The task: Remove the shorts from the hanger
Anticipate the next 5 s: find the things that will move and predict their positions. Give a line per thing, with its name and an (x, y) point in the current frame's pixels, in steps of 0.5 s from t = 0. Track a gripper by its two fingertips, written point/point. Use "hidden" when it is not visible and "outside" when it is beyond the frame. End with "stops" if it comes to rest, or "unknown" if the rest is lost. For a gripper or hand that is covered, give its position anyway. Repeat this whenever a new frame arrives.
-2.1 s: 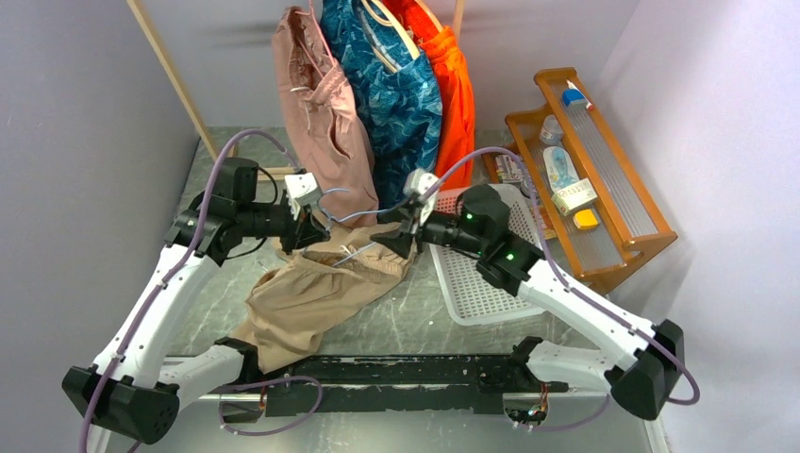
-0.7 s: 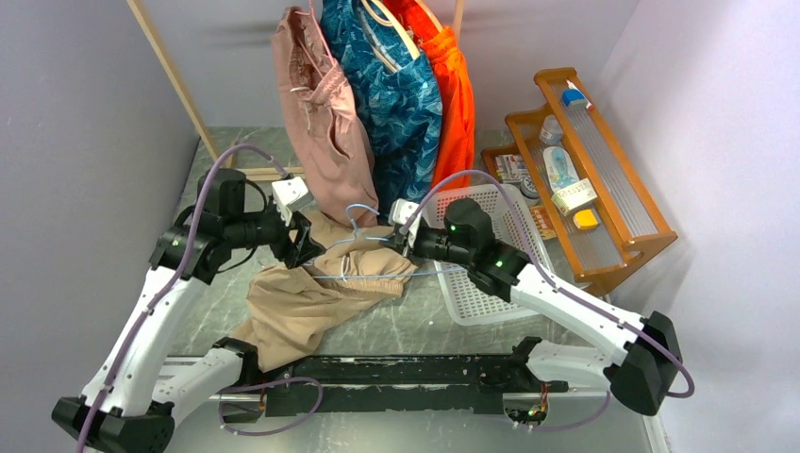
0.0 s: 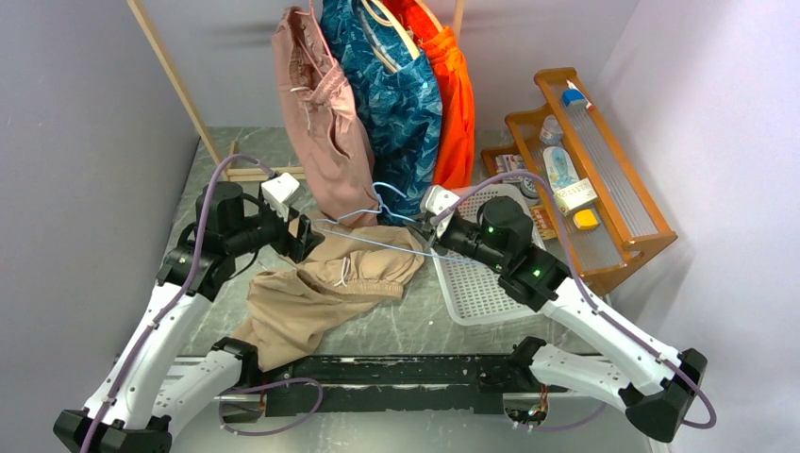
light blue wire hanger: (392, 229) (389, 240) (385, 246) (375, 243) (360, 240) (335, 242) (297, 247) (251, 203) (237, 122) (217, 80) (199, 44)
robot's left gripper: (301, 214)/(324, 237) (320, 229)/(333, 259) (333, 257)/(334, 264) (324, 260)/(324, 261) (317, 264)/(317, 265) (305, 273)/(306, 274) (275, 285)/(276, 285) (244, 244)/(245, 244) (234, 174)/(235, 174) (204, 116)/(206, 116) (204, 82)/(205, 82)
robot's right gripper: (404, 218)/(404, 218) (400, 228)/(400, 227) (394, 234)/(394, 234) (390, 241)/(392, 226) (385, 249)/(391, 213) (390, 228)/(411, 190) (394, 220)/(420, 187) (394, 219)/(421, 190) (390, 225)/(414, 201) (388, 231)/(411, 208) (390, 234)/(413, 209)

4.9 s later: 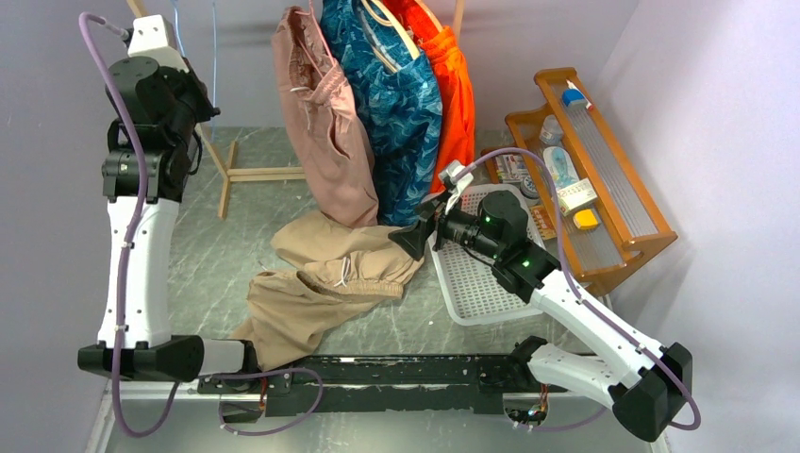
tan shorts: (322, 285) (322, 285) (322, 285) (322, 285) (322, 285) (322, 284) (327, 284) (342, 283) (380, 258) (439, 213) (473, 210)
light blue wire hanger: (199, 45) (204, 35) (209, 45) (212, 54) (212, 53) (213, 54) (211, 54) stops
robot's left gripper: (203, 84)/(205, 84) (207, 78)/(208, 78) (198, 111)/(238, 103) (195, 174)/(237, 161) (196, 238)/(234, 219) (199, 248)/(236, 229) (196, 249)/(234, 230) (197, 250)/(234, 230) (200, 250)/(237, 231) stops
robot's right gripper: (389, 233)/(413, 208) (391, 237)/(415, 212) (391, 237)/(415, 212) (371, 255)/(393, 238) (350, 306)/(366, 274) (339, 317)/(350, 282) (342, 297)/(342, 295) (354, 265)/(355, 264) (372, 238)/(373, 237) (464, 184)/(466, 184) (522, 173)/(524, 173)

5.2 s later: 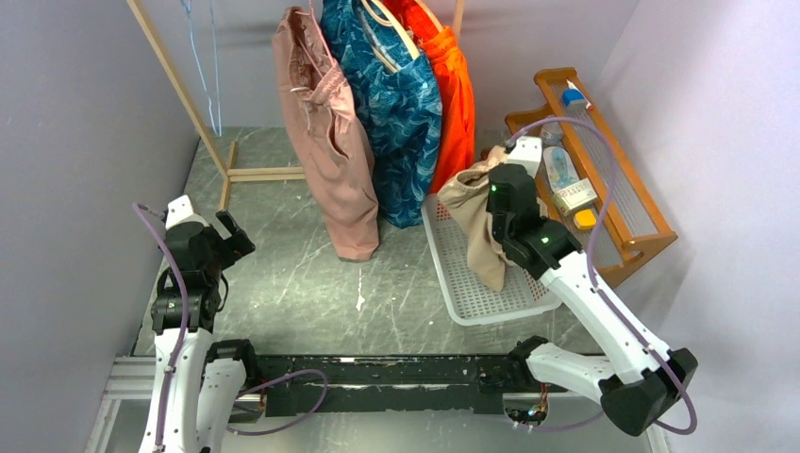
tan shorts: (482, 215) (470, 231) (475, 244) (478, 249) stops
robot's right gripper: (505, 185)/(506, 185) (487, 200)/(489, 201) (504, 206)/(506, 207) (494, 225)/(495, 225) (481, 237)/(494, 241) (476, 223)/(501, 233) (467, 252)/(484, 258) (457, 207)/(480, 210) (374, 223)/(401, 208) (348, 172)/(385, 158) (338, 118)/(373, 109)

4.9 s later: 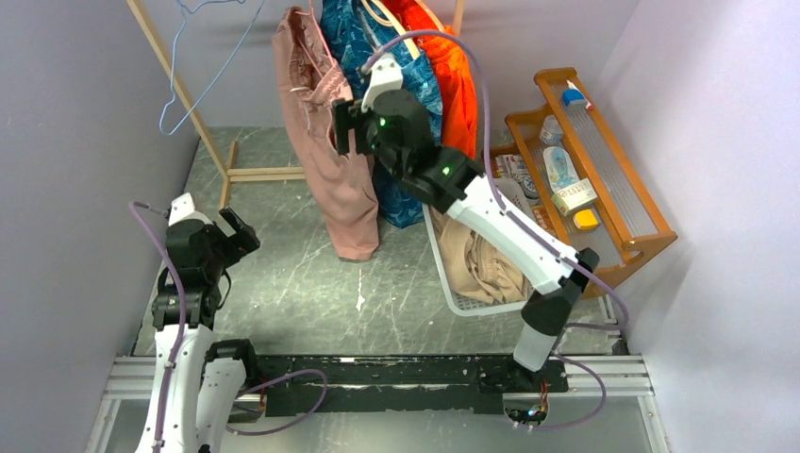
pink wire hanger: (318, 53) (316, 50) (315, 48) (313, 45) (310, 43) (305, 42) (303, 43) (303, 50) (301, 53) (304, 48) (308, 43)
robot's right gripper: (335, 124)/(372, 114) (330, 114)/(353, 107) (333, 106)/(342, 101) (342, 97)/(343, 96) (339, 86)/(340, 86) (336, 79)/(337, 79) (334, 66)/(335, 66) (337, 80)/(338, 80) (334, 110)/(352, 105) (316, 104)/(339, 92) (320, 102)/(334, 96)

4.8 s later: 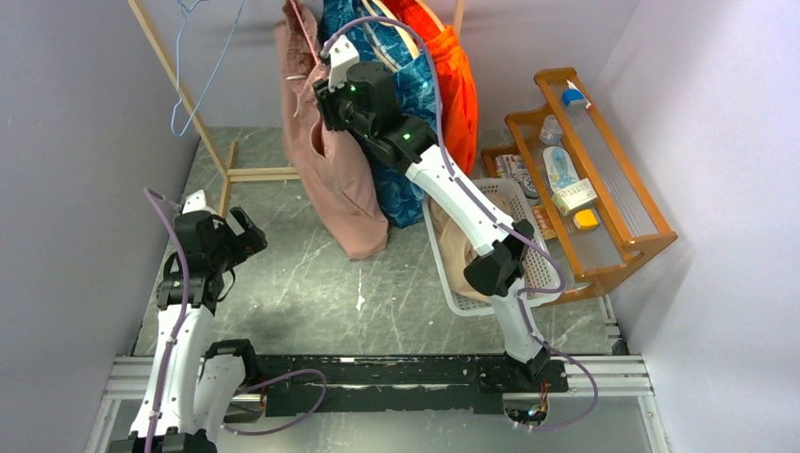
pink shorts: (330, 135) (328, 130) (324, 126) (331, 129) (336, 137) (335, 149) (331, 141) (329, 154) (335, 200) (346, 222) (344, 225)
pink wire hanger: (308, 45) (309, 39) (312, 32) (318, 31) (321, 37) (314, 57) (306, 42) (305, 64) (315, 130) (342, 214) (344, 232)
robot's left gripper: (229, 250)/(262, 233) (229, 251)/(262, 234) (229, 251)/(262, 234) (229, 251)/(262, 234) (229, 251)/(262, 234) (229, 251)/(262, 234) (229, 251)/(262, 234) (228, 249)/(261, 232) (228, 249)/(261, 233) (239, 237)/(272, 228) (283, 216)/(302, 221)
robot's right gripper: (319, 105)/(332, 98) (315, 93)/(329, 87) (309, 69)/(325, 65) (306, 74)/(322, 68) (303, 66)/(319, 59) (302, 97)/(317, 88) (289, 68)/(305, 59) (294, 98)/(309, 88) (321, 173)/(333, 161) (365, 273)/(373, 263) (360, 281)/(366, 271)

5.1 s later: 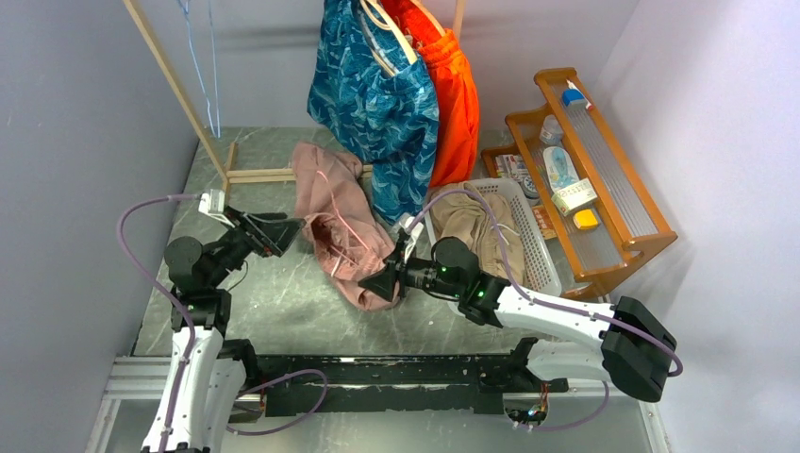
pink shorts: (344, 225) (336, 233) (336, 234) (336, 234) (336, 234) (335, 233) (321, 233) (318, 240) stops
pink wire hanger: (344, 233) (330, 251) (331, 253) (332, 253) (334, 252) (329, 249) (305, 249) (288, 268) (299, 274) stops
robot's left gripper: (286, 215)/(304, 221) (313, 235)/(328, 241) (311, 227)/(328, 230) (325, 225)/(333, 227) (325, 223)/(329, 224) (314, 220)/(315, 220) (276, 215)/(278, 215) (265, 233)/(266, 232) (282, 242)/(283, 242) stops
robot's right gripper: (359, 283)/(365, 273) (357, 299)/(361, 289) (359, 302)/(363, 291) (360, 302)/(363, 291) (360, 299)/(364, 289) (361, 289)/(377, 269) (380, 255)/(409, 233) (383, 251)/(402, 231) (345, 277)/(353, 263) (339, 286)/(345, 276) (342, 278)/(343, 276)

